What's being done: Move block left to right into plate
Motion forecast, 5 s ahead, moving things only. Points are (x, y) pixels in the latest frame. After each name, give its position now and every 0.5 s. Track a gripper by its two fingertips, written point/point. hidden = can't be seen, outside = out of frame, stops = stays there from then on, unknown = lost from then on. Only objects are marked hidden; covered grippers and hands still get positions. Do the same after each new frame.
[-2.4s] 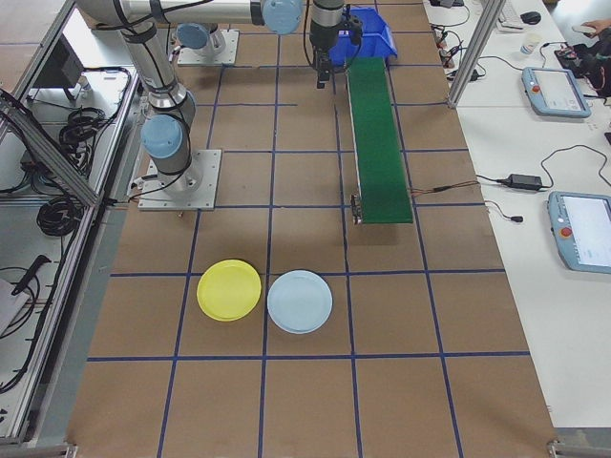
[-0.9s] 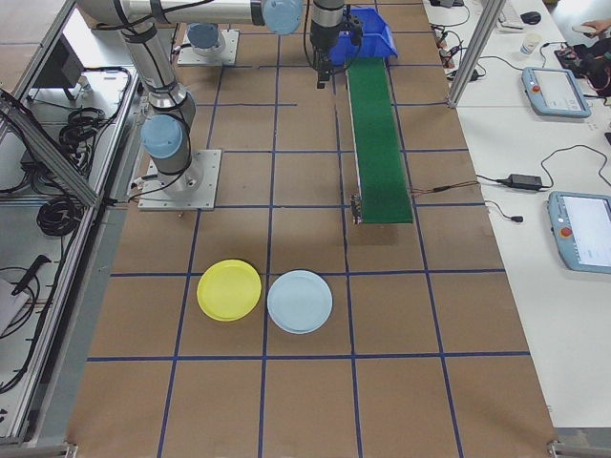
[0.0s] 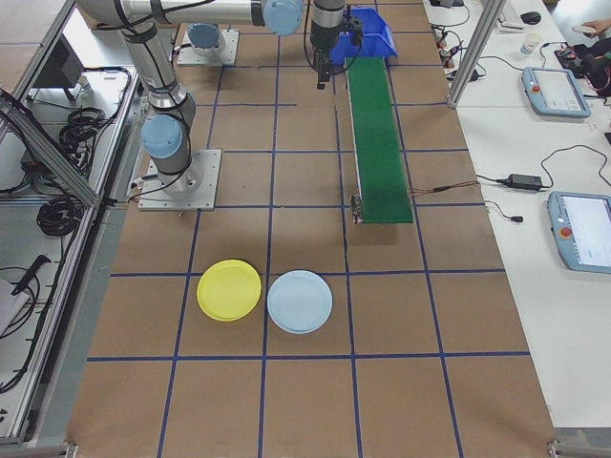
purple block: hidden hidden hidden hidden hidden hidden hidden hidden (357, 45) (358, 56) (360, 66)
right gripper: outside outside outside outside outside outside outside outside (352, 41)/(351, 32) (356, 34)/(354, 26) (359, 27)/(357, 20)

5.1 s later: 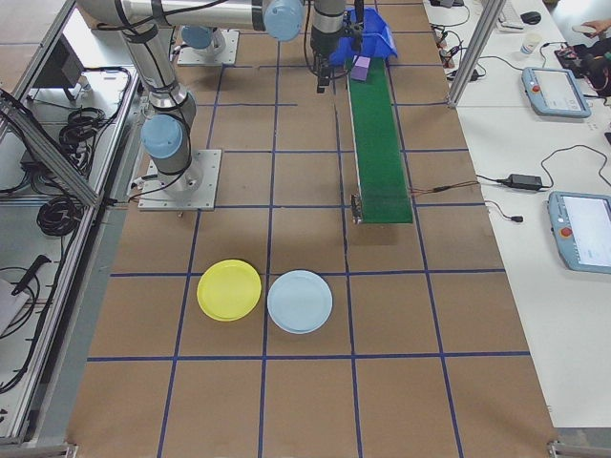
purple block: (360, 69) (361, 74) (362, 80) (363, 85) (364, 92) (365, 98) (366, 105) (367, 111) (368, 118) (369, 124) (370, 131)
left gripper: (321, 93)/(325, 85) (323, 90)/(327, 82) (326, 87)/(330, 79) (328, 84)/(333, 77) (331, 89)/(336, 82) (336, 96)/(340, 89) (344, 108)/(349, 100) (353, 120)/(358, 111) (373, 142)/(378, 133) (385, 157)/(389, 147) (385, 162)/(389, 152)
right gripper: (360, 26)/(358, 18) outside outside outside outside outside outside outside outside (356, 38)/(354, 30) (357, 42)/(355, 34)

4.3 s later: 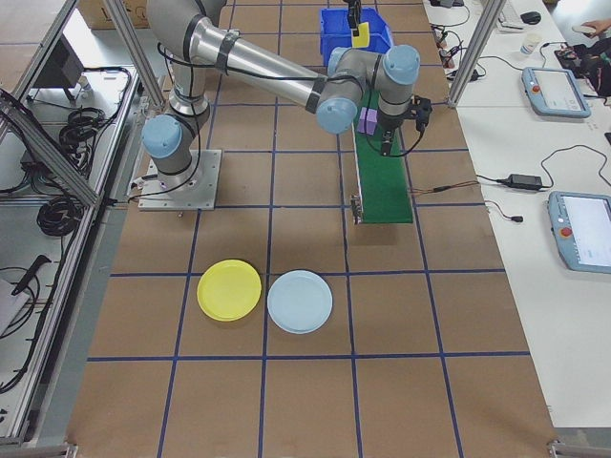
purple block: (368, 121) (369, 128) (370, 135) (371, 141) (372, 148) (373, 156) (374, 168) (376, 180) (337, 234) (309, 269) (298, 280)
yellow block: (360, 35) (362, 46) (364, 56) (365, 64) (366, 69) (367, 74) (368, 80) (368, 85) (369, 91) (370, 97) (371, 103)
left gripper: (385, 155)/(389, 145) (385, 160)/(389, 150) (385, 165)/(389, 155) (384, 169)/(388, 158) (382, 170)/(386, 159) (380, 172)/(384, 162) (379, 181)/(383, 170) (379, 189)/(382, 178) (340, 243)/(343, 231) (318, 273)/(322, 262) (321, 271)/(325, 260)

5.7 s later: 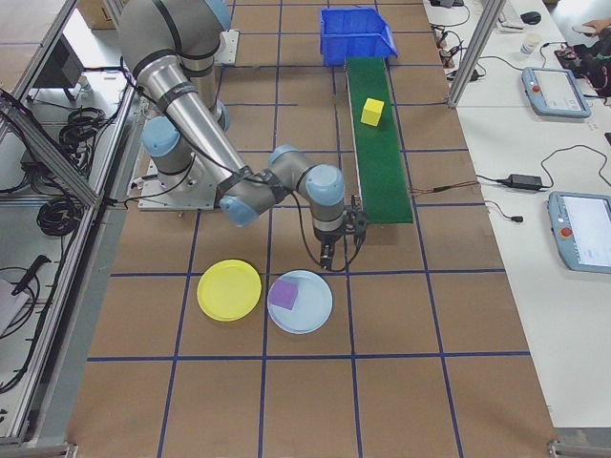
yellow block: (372, 112) (373, 118) (374, 125) (375, 132) (376, 139) (374, 148) (371, 159) (368, 170) (312, 209) (259, 247) (244, 263)
left gripper: (325, 268)/(328, 258) (345, 223)/(350, 212) (366, 178)/(371, 167) (378, 151)/(383, 141) (379, 149)/(384, 138) (376, 156)/(380, 145) (371, 167)/(375, 155) (366, 177)/(370, 166) (308, 218)/(313, 207) (254, 256)/(261, 245) (245, 272)/(252, 261)

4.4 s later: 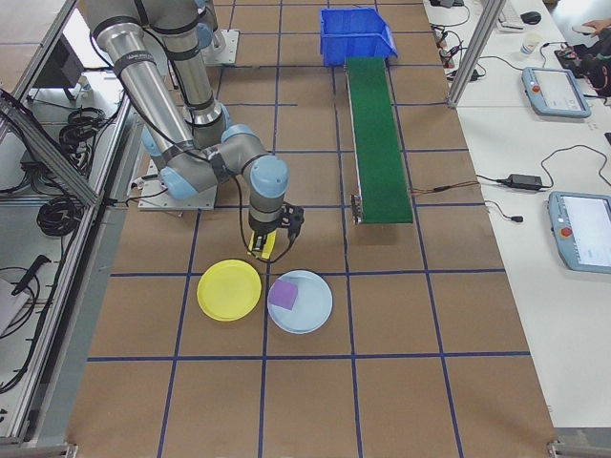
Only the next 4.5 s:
yellow block: (262, 244) (246, 260) (231, 275) (227, 280) stops
left gripper: (256, 253)/(263, 242) (247, 269)/(254, 258) (237, 285)/(245, 273) (262, 235)/(269, 225) (300, 161)/(305, 152) (338, 87)/(341, 79) (331, 78)/(335, 71) (326, 79)/(330, 71) (324, 78)/(328, 70) (322, 75)/(326, 68)

